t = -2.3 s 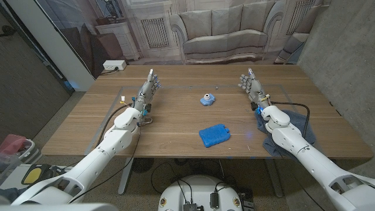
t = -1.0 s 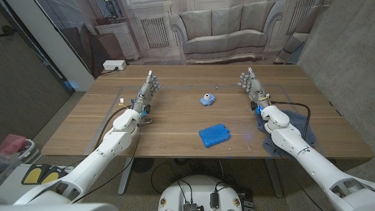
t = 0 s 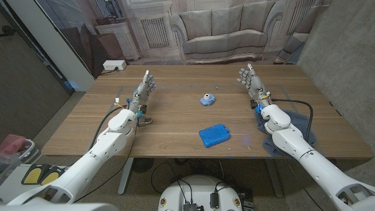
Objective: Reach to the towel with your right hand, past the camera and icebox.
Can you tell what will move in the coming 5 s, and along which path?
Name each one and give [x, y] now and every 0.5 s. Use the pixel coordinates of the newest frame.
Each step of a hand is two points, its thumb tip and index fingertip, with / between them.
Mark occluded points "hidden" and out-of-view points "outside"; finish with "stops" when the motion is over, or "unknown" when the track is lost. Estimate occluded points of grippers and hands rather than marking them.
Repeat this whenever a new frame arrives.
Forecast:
right robot hand: [249, 64]/[241, 69] [251, 63]/[243, 68] [253, 62]/[244, 66] [255, 61]/[246, 66] [261, 63]/[251, 66] [267, 63]/[255, 66] [273, 64]/[260, 66] [280, 65]/[266, 67] [287, 66]/[272, 68] [293, 68]/[278, 69] [300, 70]/[284, 71]

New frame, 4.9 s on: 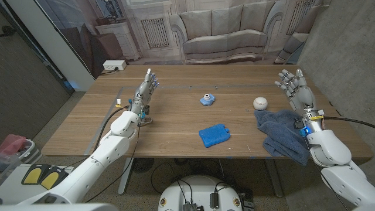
right robot hand: [299, 70]/[283, 70] [306, 72]/[290, 72] [308, 76]/[293, 75] [310, 81]/[296, 79] [306, 84]/[295, 81] [301, 86]/[294, 83] [298, 89]/[294, 84] [295, 93]/[294, 84] [294, 95]/[295, 86] [288, 97]/[293, 86] [283, 101]/[292, 87]

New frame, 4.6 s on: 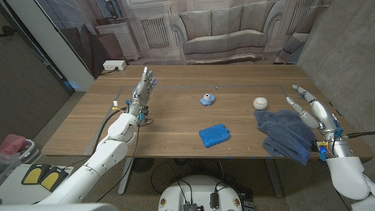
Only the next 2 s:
right robot hand: [287, 98]/[293, 86] [282, 101]/[291, 87] [279, 104]/[288, 89] [275, 106]/[284, 92] [270, 108]/[281, 94]

